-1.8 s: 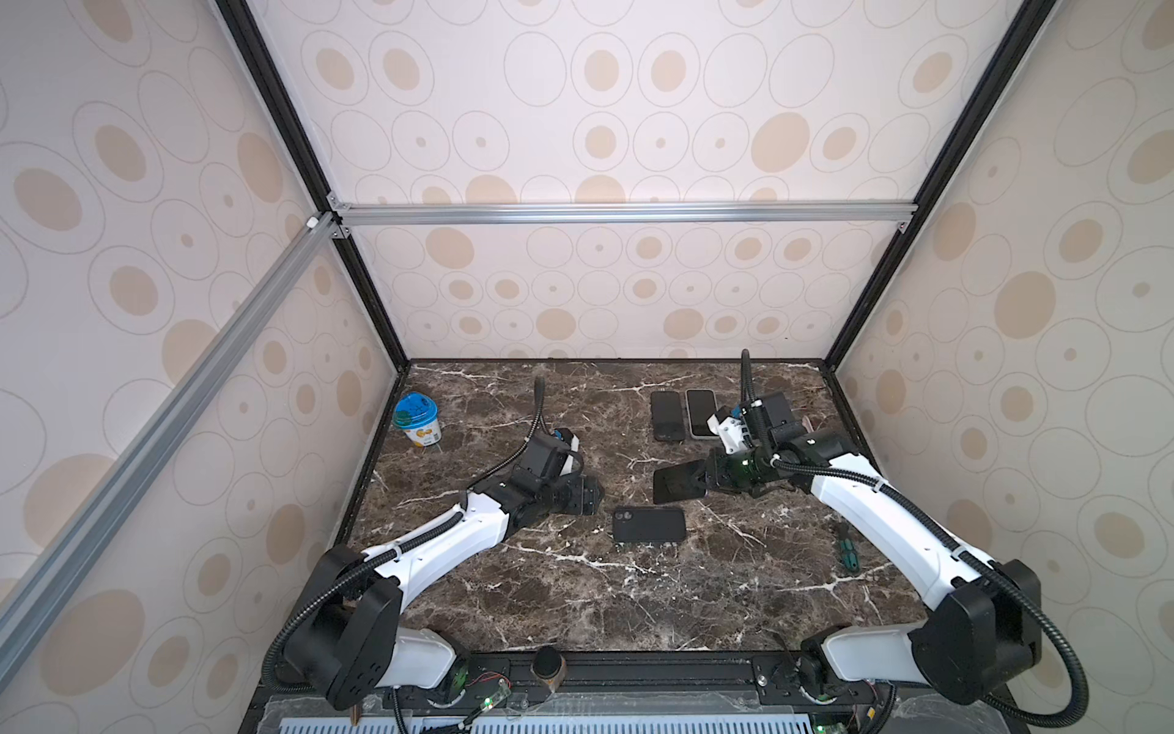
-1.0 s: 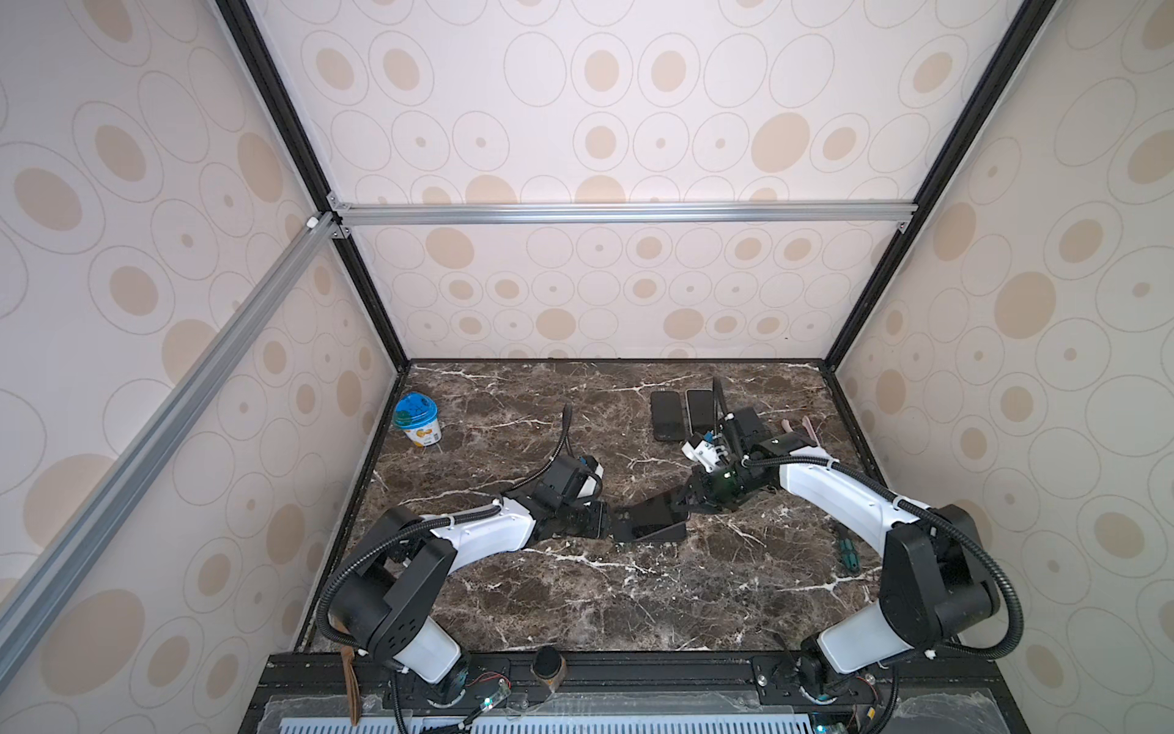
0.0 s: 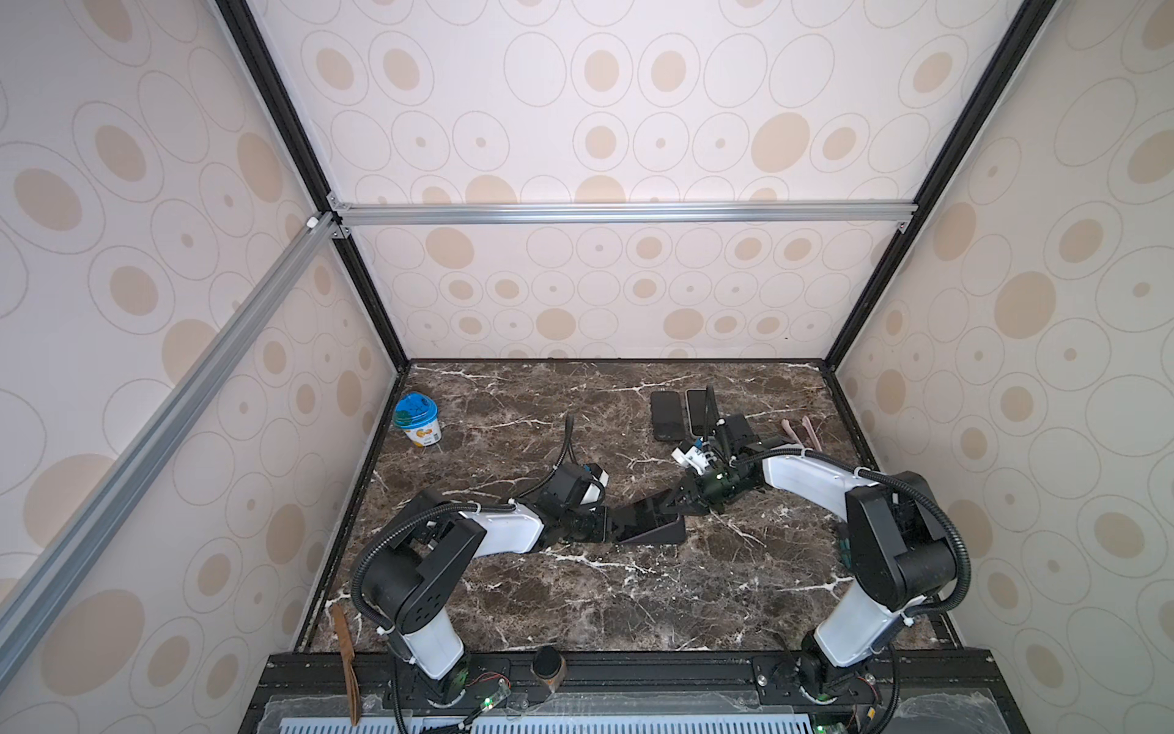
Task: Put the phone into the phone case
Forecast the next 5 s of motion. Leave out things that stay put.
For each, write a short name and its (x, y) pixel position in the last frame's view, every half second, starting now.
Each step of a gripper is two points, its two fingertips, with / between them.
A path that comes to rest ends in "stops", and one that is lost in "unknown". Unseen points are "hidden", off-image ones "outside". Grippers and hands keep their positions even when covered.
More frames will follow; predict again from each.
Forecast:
right gripper: (677, 516)/(671, 492) (681, 519)/(675, 495) (681, 526)/(674, 504) (686, 524)/(678, 507) (693, 519)/(686, 506) (692, 528)/(686, 512) (689, 534)/(685, 516) (685, 534)/(681, 516) (682, 536)/(677, 516) stops

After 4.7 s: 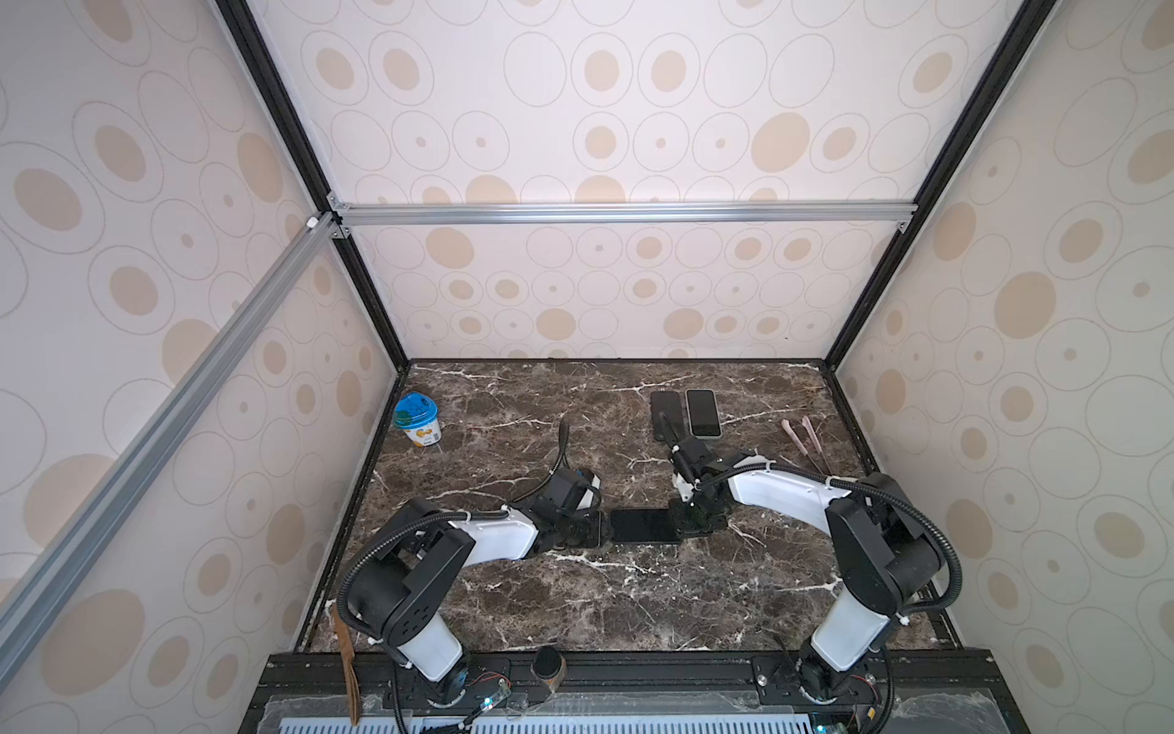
right gripper: (677, 536)/(671, 516) (678, 524)/(673, 507) (680, 513)/(674, 499) stops

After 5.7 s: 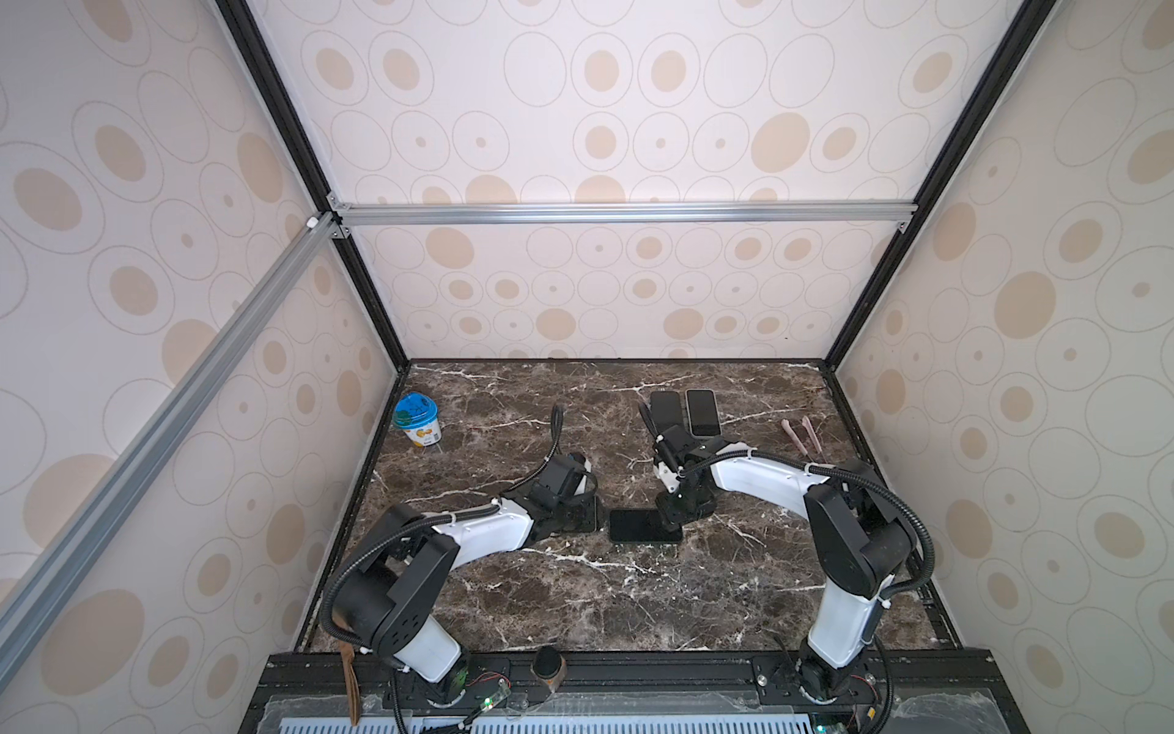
black smartphone: (646, 525) (646, 525) (646, 525) (646, 525) (646, 525) (646, 525) (654, 514) (671, 490) (711, 436) (737, 416) (737, 413)
black phone case: (646, 525) (646, 525) (646, 525) (646, 525) (646, 525) (646, 525) (654, 514) (671, 490) (711, 436) (737, 416) (737, 413)
left gripper: (600, 528)/(600, 506) (578, 514)/(580, 490) (558, 522)/(561, 493) (550, 527)/(551, 495) stops
right gripper: (670, 527)/(662, 508) (658, 538)/(651, 514) (660, 542)/(658, 510) (660, 543)/(660, 508) (660, 543)/(660, 508) (656, 543)/(660, 508) (658, 533)/(670, 504) (667, 508)/(688, 487) (699, 447)/(730, 438) (721, 422)/(756, 419) (719, 415)/(756, 413)

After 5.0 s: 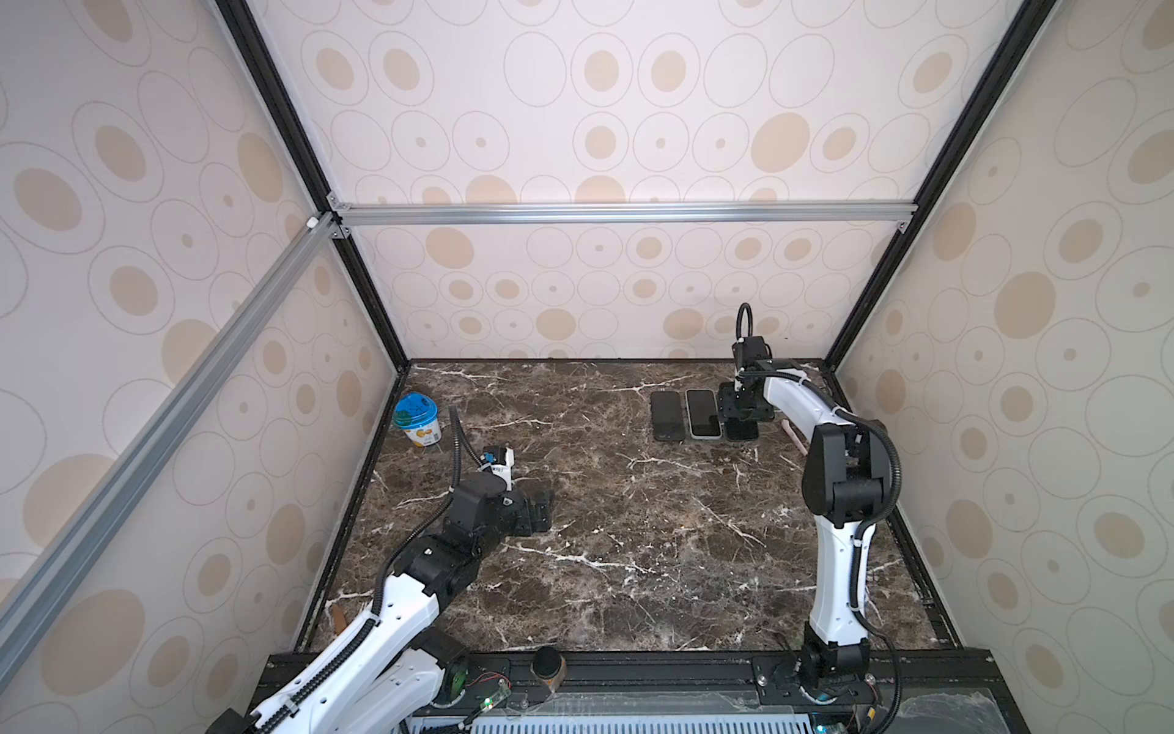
left gripper: (548, 528)/(548, 497) (547, 530)/(547, 499) (547, 532)/(547, 499) (547, 531)/(547, 498) (547, 529)/(547, 496) (546, 527)/(546, 494) (537, 510)/(535, 479) (513, 499)/(507, 472) (492, 497)/(485, 473) stops
right gripper: (719, 415)/(756, 413) (715, 411)/(754, 411) (716, 411)/(755, 411) (718, 411)/(757, 411) (718, 411)/(758, 411) (723, 411)/(759, 411) (735, 411)/(748, 398) (748, 443)/(749, 419) (749, 479)/(751, 454) (743, 491)/(745, 468) (739, 493)/(741, 471)

